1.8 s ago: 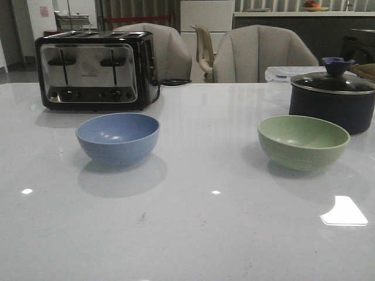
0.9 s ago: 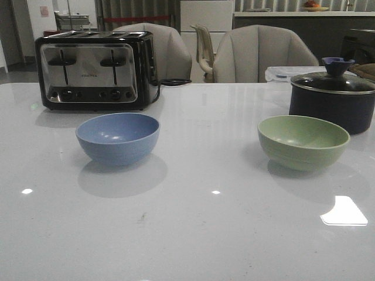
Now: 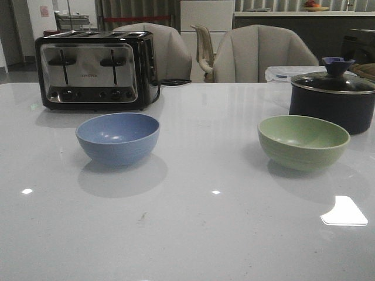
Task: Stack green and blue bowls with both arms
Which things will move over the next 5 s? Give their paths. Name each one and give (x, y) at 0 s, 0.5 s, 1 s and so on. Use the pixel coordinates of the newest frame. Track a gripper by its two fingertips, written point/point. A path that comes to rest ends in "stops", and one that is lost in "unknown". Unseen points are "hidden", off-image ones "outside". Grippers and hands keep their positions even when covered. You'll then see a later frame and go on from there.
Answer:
green bowl: (304, 143) (304, 143) (304, 143) (304, 143) (304, 143) (288, 141) (238, 138) (217, 147) (215, 163) stops
robot's right gripper: outside outside outside outside (325, 139)/(359, 141) (331, 146)/(343, 147) (278, 110)/(290, 110) (236, 159)/(254, 158) (237, 99)/(264, 98) (337, 85)/(365, 81) outside

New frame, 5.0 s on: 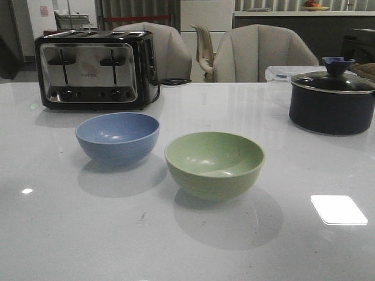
blue bowl: (118, 139) (118, 139) (118, 139) (117, 138) (122, 100) (158, 69) (212, 126) (213, 145) stops
robot's left gripper: outside (47, 104)/(80, 109) (73, 134)/(101, 139) (85, 141)/(95, 143) (81, 95)/(89, 96) (139, 58)/(147, 58) (177, 121)/(185, 122) (168, 135)/(198, 136) (130, 48)/(162, 47) outside/(15, 21) outside

